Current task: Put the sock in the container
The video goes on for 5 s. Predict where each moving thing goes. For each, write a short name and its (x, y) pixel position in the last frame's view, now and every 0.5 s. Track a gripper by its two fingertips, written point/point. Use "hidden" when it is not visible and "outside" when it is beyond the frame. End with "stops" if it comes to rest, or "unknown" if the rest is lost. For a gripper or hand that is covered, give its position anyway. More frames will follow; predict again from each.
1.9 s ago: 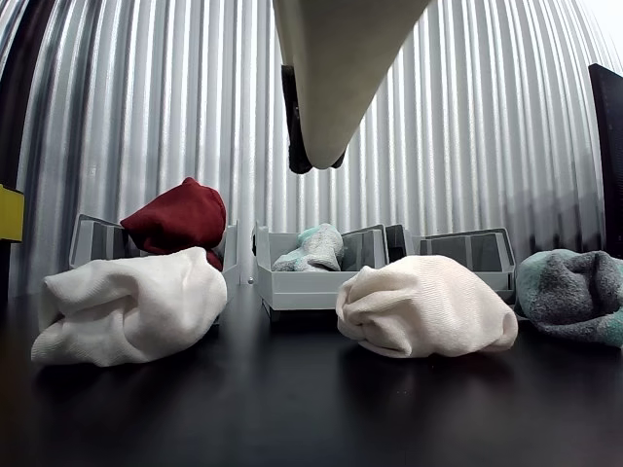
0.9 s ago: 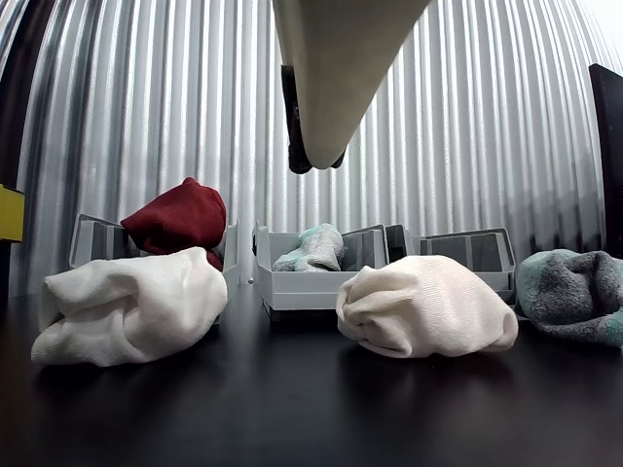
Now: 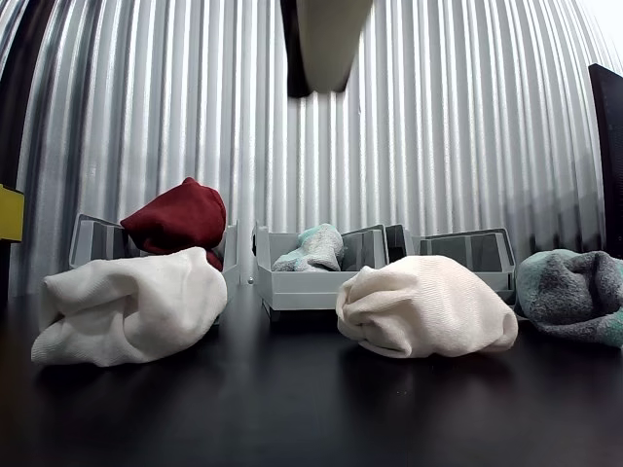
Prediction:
gray and teal sock: (578, 297) (475, 292) (380, 289) (348, 287) (339, 286) (329, 286) (324, 287) (324, 287) (327, 287) (317, 291) (327, 287)
robot gripper: (325, 91)/(300, 96) outside (320, 54)/(305, 55) (318, 129)/(306, 131) (317, 215)/(307, 217) (316, 237)/(305, 233) (316, 258)/(297, 228) (316, 270)/(292, 225) (316, 279)/(293, 231) (314, 312)/(293, 267) (316, 300)/(304, 290)

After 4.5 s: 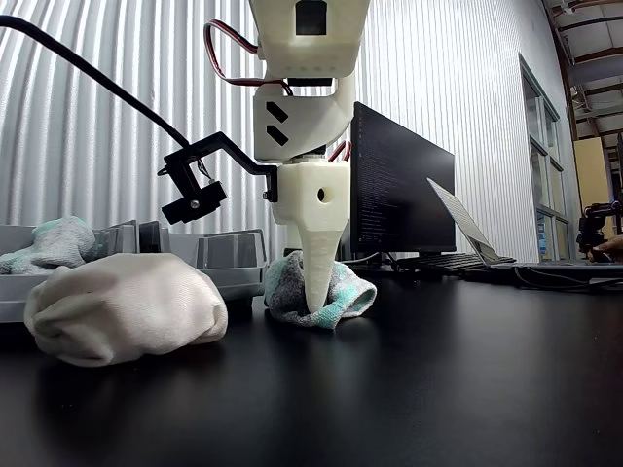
gray and teal sock: (317, 291) (327, 287) (324, 187) (327, 95) (324, 153) (323, 214) (322, 221) (318, 229) (316, 220) (312, 221) (307, 232)
robot gripper: (314, 312)/(293, 267) (316, 300)/(304, 290) (316, 195)/(306, 189) (315, 108)/(307, 102) (315, 161)/(306, 158) (315, 219)/(306, 213) (315, 228)/(306, 221) (315, 242)/(296, 210) (315, 225)/(294, 186) (315, 221)/(294, 173) (314, 245)/(293, 196)

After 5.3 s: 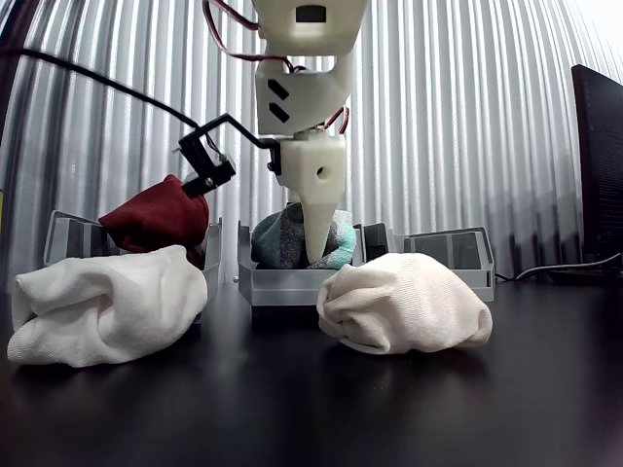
gray and teal sock: (304, 239) (310, 226) (319, 226) (310, 231) (290, 230) (282, 230) (282, 231) (289, 231) (294, 232) (293, 232) (288, 232)
robot gripper: (313, 263)/(293, 215) (315, 242)/(294, 197) (316, 229)/(293, 194) (317, 190)/(297, 169) (317, 123)/(303, 118) outside outside outside (322, 24)/(301, 28) (322, 61)/(301, 64) (322, 86)/(300, 90)

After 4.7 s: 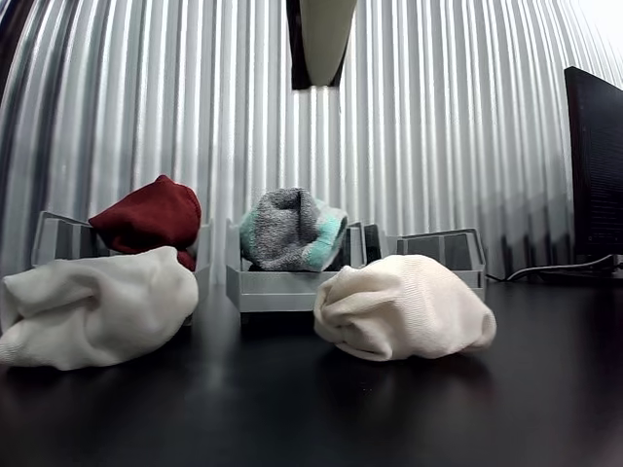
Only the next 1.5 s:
robot gripper: (321, 85)/(301, 89) (322, 86)/(300, 90) (322, 124)/(299, 128) (322, 170)/(299, 174)

